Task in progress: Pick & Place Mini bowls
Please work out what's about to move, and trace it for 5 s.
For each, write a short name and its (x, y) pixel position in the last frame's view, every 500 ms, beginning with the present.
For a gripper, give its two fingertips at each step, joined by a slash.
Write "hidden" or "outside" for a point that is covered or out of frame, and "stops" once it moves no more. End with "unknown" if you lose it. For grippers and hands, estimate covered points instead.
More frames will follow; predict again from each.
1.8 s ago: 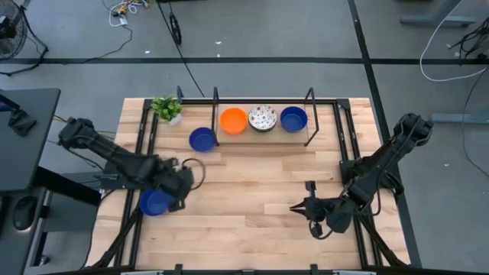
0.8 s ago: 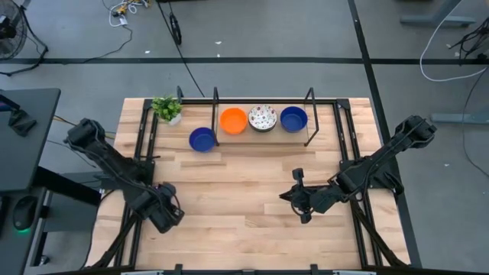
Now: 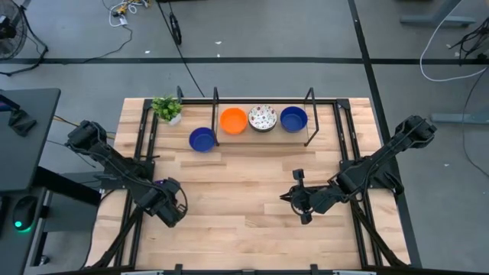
blue mini bowl: hidden hidden hidden (224, 190) (237, 188) (240, 191) (241, 192) (245, 191) (265, 179) (286, 135) (294, 114)
robot's left gripper: (170, 202)/(172, 204) (167, 199)/(171, 202) (187, 201)/(188, 201) (227, 204)/(227, 204) (232, 202)/(232, 202) (233, 203)/(233, 203) (233, 203)/(233, 204) (236, 198)/(236, 200) (239, 183)/(238, 194) stops
robot's right gripper: (280, 198)/(280, 196) (281, 198)/(280, 196) (280, 198)/(280, 196) (276, 206)/(276, 205) (264, 194)/(260, 185) (250, 196)/(243, 185) (251, 201)/(245, 195) (251, 204)/(251, 203) (265, 195)/(265, 195) (283, 144)/(283, 144) (286, 119)/(286, 119)

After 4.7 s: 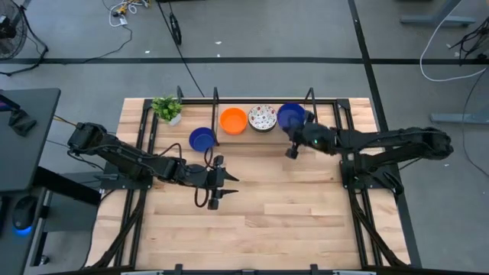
robot's left gripper: (239, 181)/(238, 191) (239, 181)/(238, 191) (239, 181)/(238, 191) (239, 181)/(238, 191) (239, 181)/(238, 191) (238, 181)/(237, 191) (200, 165)/(201, 174) (203, 148)/(203, 157) (201, 146)/(202, 154) stops
robot's right gripper: (283, 129)/(283, 129) (285, 119)/(285, 119) (283, 124)/(283, 124) (282, 125)/(284, 123) (280, 125)/(285, 118) (277, 187)/(276, 180) (281, 208)/(280, 203) stops

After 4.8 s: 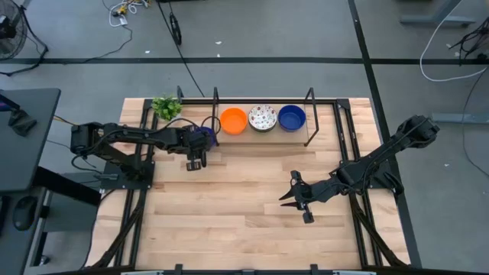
blue mini bowl: (203, 139) (204, 149) (204, 159) (217, 175) (242, 197) (248, 200) (255, 196) (271, 168) (287, 120) (293, 115) (293, 116)
robot's left gripper: (199, 147)/(200, 152) (199, 149)/(200, 154) (198, 156)/(198, 156) (218, 197)/(218, 197) (235, 208)/(235, 208) (238, 211)/(238, 211) (244, 208)/(243, 209) (238, 195)/(236, 203) (236, 192)/(235, 198) stops
robot's right gripper: (281, 205)/(279, 200) (281, 205)/(279, 200) (281, 205)/(279, 200) (277, 209)/(275, 204) (264, 210)/(259, 199) (257, 217)/(251, 207) (258, 212)/(258, 211) (272, 185)/(272, 185) (280, 132)/(280, 132) (288, 124)/(288, 124) (287, 127)/(287, 127)

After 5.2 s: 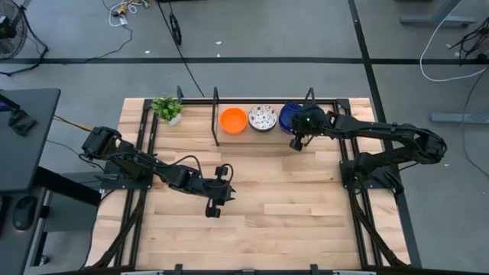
robot's left gripper: (236, 192)/(235, 198) (236, 192)/(235, 198) (236, 192)/(235, 198) (236, 192)/(235, 198) (236, 192)/(235, 198) (237, 187)/(236, 193) (238, 185)/(237, 191) (237, 187)/(236, 193) (236, 189)/(236, 195) (240, 185)/(240, 191) (229, 177)/(229, 178)
robot's right gripper: (287, 127)/(287, 127) (287, 129)/(288, 126) (281, 129)/(283, 123) (290, 176)/(290, 172) (308, 158)/(308, 156) (319, 154)/(318, 154) (307, 154)/(307, 154) (308, 161)/(308, 161) (310, 175)/(310, 175) stops

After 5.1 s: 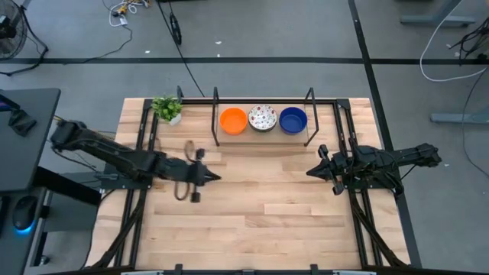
robot's left gripper: (222, 178)/(222, 178) (195, 168)/(195, 168) (188, 167)/(188, 167) stops

